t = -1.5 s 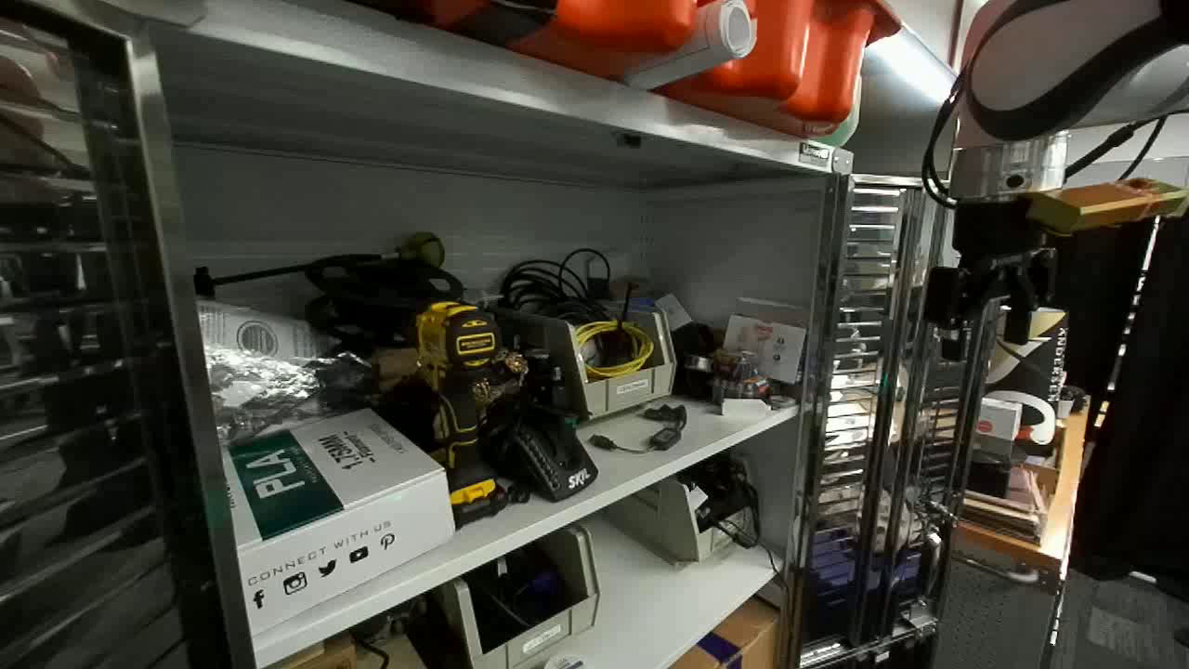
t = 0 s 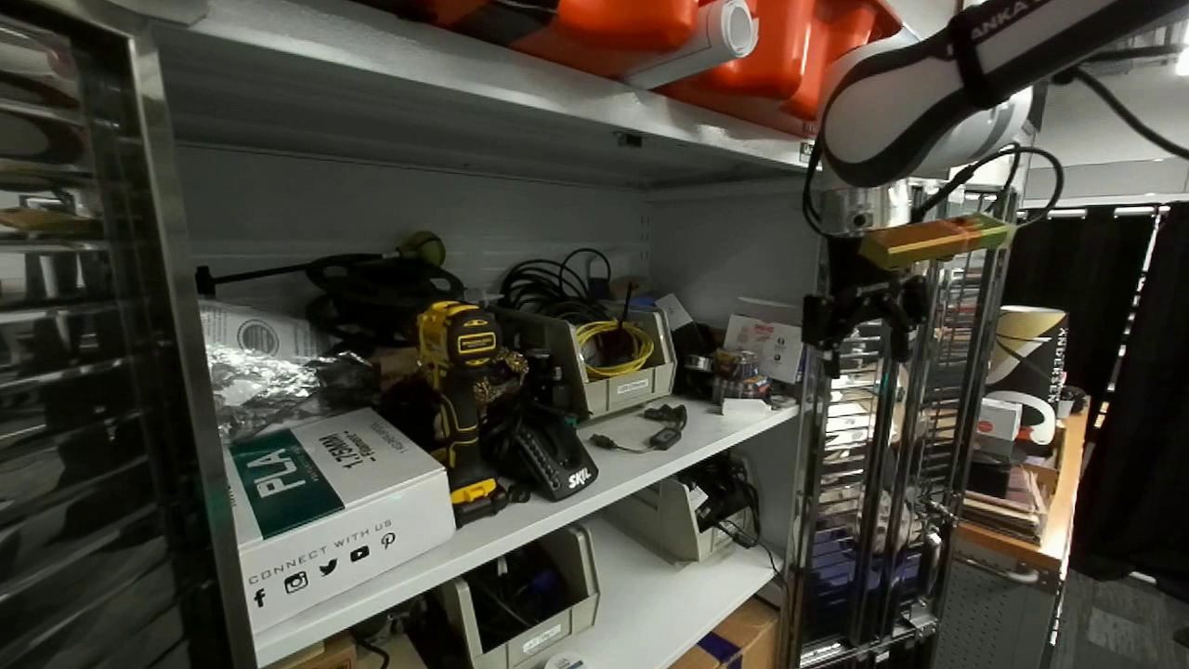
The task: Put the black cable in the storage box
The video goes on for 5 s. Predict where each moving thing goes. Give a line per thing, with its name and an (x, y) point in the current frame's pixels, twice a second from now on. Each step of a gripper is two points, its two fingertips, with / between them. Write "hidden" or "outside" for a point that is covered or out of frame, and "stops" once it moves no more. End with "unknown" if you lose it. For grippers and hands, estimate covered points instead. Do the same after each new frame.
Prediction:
black cable: (650, 429) (650, 429) (650, 429) (650, 429) (650, 429) (650, 429) (650, 429) (662, 443) (680, 447) (717, 455) (717, 418)
gripper: (901, 360)/(839, 376) (824, 395)/(758, 401) (761, 406)/(700, 403) (733, 418)/(674, 410) (711, 425)/(654, 414) (689, 435)/(633, 425) (686, 440)/(638, 435) (692, 443)/(671, 443) (706, 446)/(684, 448) (753, 457)/(730, 463) (754, 426)/(731, 430)

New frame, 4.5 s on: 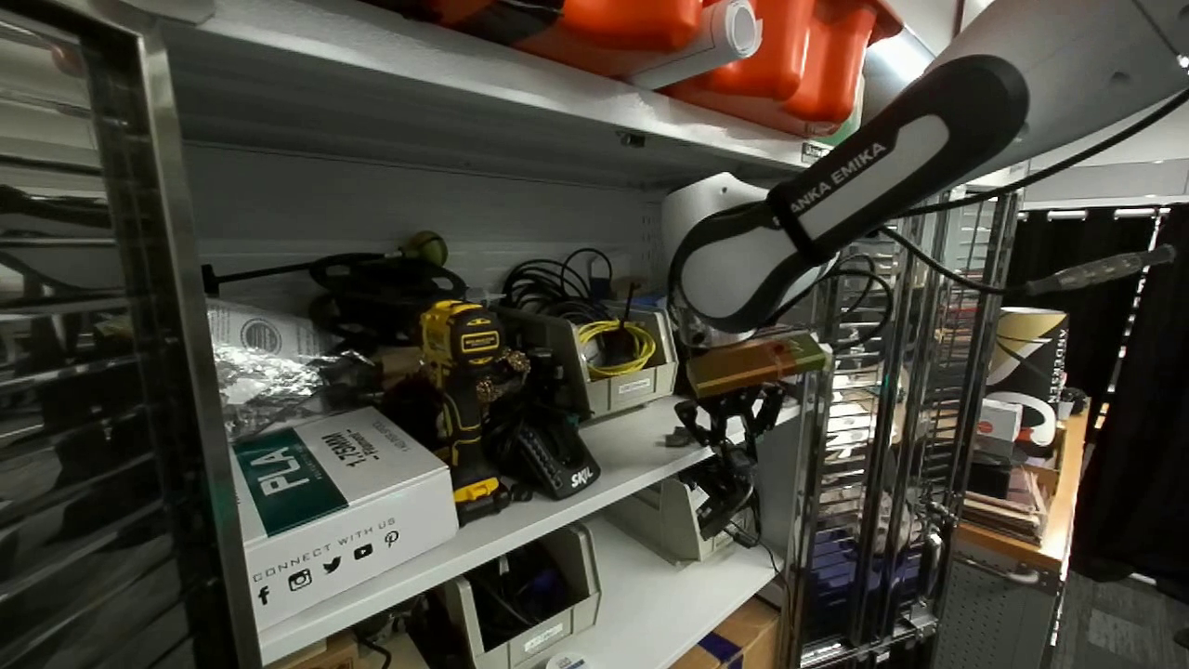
black cable: (717, 457) (717, 421) (705, 401) (675, 362) (633, 340) (616, 342) stops
gripper: (751, 458)/(728, 465) (755, 428)/(732, 432) (739, 392)/(717, 392) (702, 338)/(681, 334) (664, 327)/(645, 319) (629, 324)/(611, 316) (647, 328)/(602, 317) (664, 344)/(610, 341) (704, 371)/(646, 378) (781, 404)/(721, 420) (892, 418)/(840, 441)

